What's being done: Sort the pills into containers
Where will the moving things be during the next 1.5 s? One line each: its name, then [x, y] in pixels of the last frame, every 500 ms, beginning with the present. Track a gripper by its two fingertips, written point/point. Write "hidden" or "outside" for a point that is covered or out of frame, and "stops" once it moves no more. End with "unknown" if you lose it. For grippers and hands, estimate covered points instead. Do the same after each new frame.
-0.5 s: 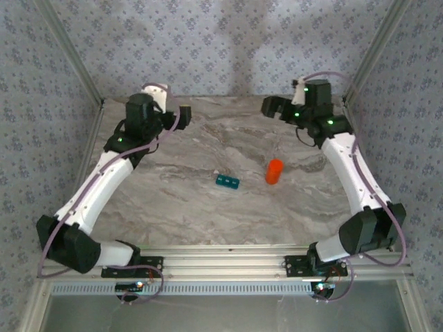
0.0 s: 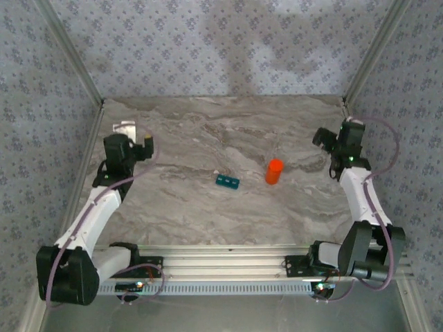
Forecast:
robot's left gripper: [118, 137]/[146, 137] [129, 166]/[153, 167] [132, 161]/[155, 162] [128, 158]/[151, 157]
robot's right gripper: [322, 134]/[346, 145] [311, 164]/[335, 170] [299, 160]/[323, 163] [296, 158]/[320, 160]

